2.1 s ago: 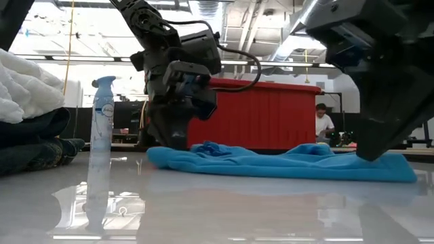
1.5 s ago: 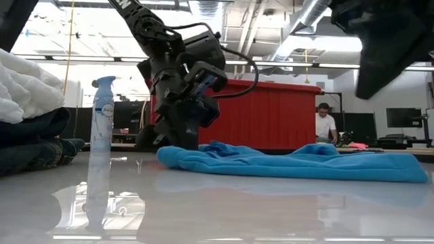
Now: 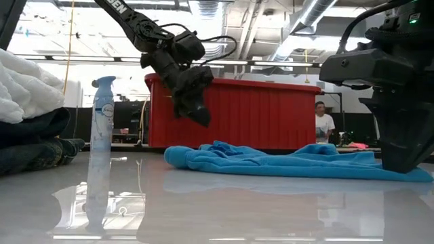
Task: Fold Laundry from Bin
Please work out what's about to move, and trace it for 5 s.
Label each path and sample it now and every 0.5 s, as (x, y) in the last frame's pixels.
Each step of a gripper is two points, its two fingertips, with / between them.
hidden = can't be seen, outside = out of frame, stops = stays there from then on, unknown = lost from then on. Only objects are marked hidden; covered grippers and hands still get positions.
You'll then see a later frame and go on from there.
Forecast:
blue shorts: (293, 162) (293, 162) (292, 162) (289, 162) (287, 161) (287, 161) (288, 161) (293, 161) (285, 156) (281, 149) (280, 142)
robot's left gripper: (211, 121)/(213, 116) (208, 148)/(210, 145) (204, 159)/(204, 156) (201, 162)/(201, 162) (197, 164)/(197, 164) (198, 164)/(198, 164) (199, 164)/(200, 163) (205, 160)/(205, 160) (209, 146)/(209, 146) (214, 131)/(214, 131) (214, 126)/(215, 126)
robot's right gripper: (396, 176)/(399, 176) (395, 176)/(398, 177) (391, 176)/(394, 176) (344, 100)/(346, 101) (319, 98)/(322, 99) (308, 146)/(310, 147) (318, 168)/(318, 167) (312, 149)/(312, 149) (311, 132)/(311, 132) (307, 108)/(308, 108) (314, 83)/(314, 84)

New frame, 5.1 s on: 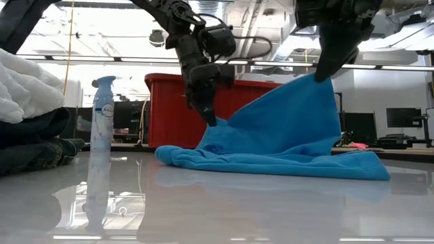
blue shorts: (279, 140) (267, 134) (248, 141) (236, 146) (223, 148) (209, 148) (210, 144) (213, 137) (222, 136) (233, 135) (236, 135)
robot's left gripper: (215, 125)/(215, 125) (217, 99)/(217, 99) (198, 104)/(198, 104) (189, 100)/(189, 100) (174, 95)/(174, 95) (155, 90)/(155, 89) (169, 69)/(168, 69) (184, 54)/(178, 50) (196, 45)/(190, 41) (211, 41)/(206, 37) (213, 39)/(208, 35)
robot's right gripper: (318, 81)/(318, 82) (304, 78)/(304, 79) (303, 107)/(303, 107) (306, 114)/(306, 114) (310, 126)/(309, 126) (316, 136)/(315, 137) (337, 153)/(336, 153) (331, 165)/(330, 165) (318, 159)/(317, 160) (337, 127)/(333, 128) (371, 76)/(342, 91)

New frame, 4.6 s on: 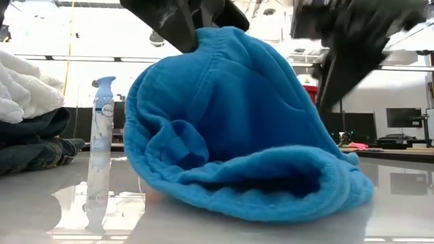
blue shorts: (236, 134) (236, 135) (236, 136) (236, 136) (238, 138) (240, 140) (243, 140) (247, 137) (238, 140) (228, 142) (230, 142)
robot's left gripper: (215, 39)/(210, 35) (214, 39)/(209, 35) (213, 42)/(208, 38) (215, 46)/(211, 41) (216, 46)/(212, 42) (206, 57)/(202, 53) (203, 64)/(199, 61) (206, 66)/(202, 64) (204, 51)/(193, 41) (223, 48)/(200, 16) outside
robot's right gripper: (329, 116)/(323, 121) (371, 93)/(343, 104) (375, 143)/(350, 139) (370, 155)/(345, 145) (366, 160)/(343, 150) (362, 160)/(359, 159) (344, 136)/(343, 136) (337, 146)/(337, 146) (327, 148)/(327, 148) (317, 147)/(317, 147) (300, 146)/(300, 145)

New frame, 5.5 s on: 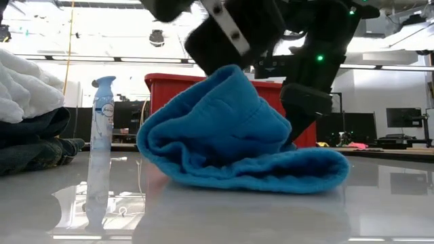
blue shorts: (231, 141) (227, 155) (207, 151) (197, 149) (194, 149) (198, 150) (204, 151) (211, 153) (216, 153) (220, 152) (224, 152)
robot's left gripper: outside (250, 125)/(250, 125) (147, 148)/(147, 148) (234, 38)/(234, 38) (211, 88)/(211, 88) (214, 114)/(214, 114) (194, 164)/(194, 164) (164, 177)/(164, 177) (156, 179)/(156, 179) (150, 180)/(150, 180) (151, 179)/(151, 179)
robot's right gripper: (285, 144)/(285, 144) (285, 144)/(285, 144) (292, 146)/(292, 146) (287, 145)/(287, 145) (279, 144)/(280, 144) (276, 143)/(276, 143) (279, 145)/(279, 144) (299, 141)/(299, 141) (318, 141)/(318, 140) (323, 144)/(323, 144) (346, 145)/(336, 138)

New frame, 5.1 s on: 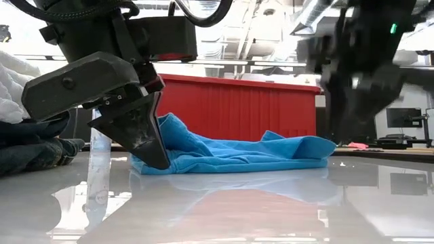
robot's left gripper: (152, 178)/(152, 178) (162, 165)/(162, 165) (164, 158)/(164, 158) (172, 156)/(172, 156) (175, 155)/(175, 155) (175, 153)/(175, 153) (175, 153)/(175, 153) (175, 153)/(175, 153) (173, 155)/(173, 155) (175, 154)/(175, 154) (180, 135)/(180, 135)
robot's right gripper: (347, 142)/(335, 135) (259, 65)/(249, 69) (202, 108)/(200, 107) (192, 135)/(192, 131) (188, 135)/(188, 133) (186, 125)/(186, 125) (189, 121)/(191, 117) (188, 146)/(189, 139) (186, 146)/(186, 145) (191, 129)/(191, 129) (193, 131)/(193, 130)

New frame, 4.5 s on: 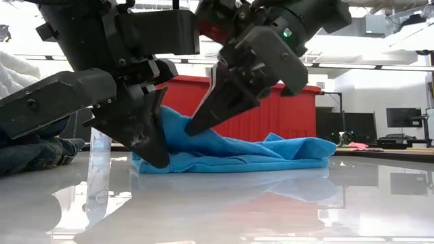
blue shorts: (223, 149) (230, 148) (233, 150) (235, 152) (237, 154) (229, 151) (225, 150) (221, 150) (218, 152) (218, 157) (219, 158)
robot's left gripper: (175, 154)/(175, 154) (180, 135)/(180, 135) (165, 126)/(165, 126) (127, 98)/(127, 98) (184, 33)/(184, 33) (182, 44)/(182, 44) (190, 59)/(190, 59) (178, 95)/(178, 95) (188, 97)/(188, 97) (178, 112)/(178, 112) (163, 131)/(163, 131)
robot's right gripper: (191, 129)/(191, 129) (193, 131)/(193, 130) (195, 133)/(195, 133) (198, 136)/(198, 136) (205, 148)/(205, 148) (187, 121)/(187, 121) (197, 128)/(196, 128) (207, 127)/(202, 127) (211, 127)/(199, 128) (265, 116)/(244, 119) (280, 130)/(276, 132)

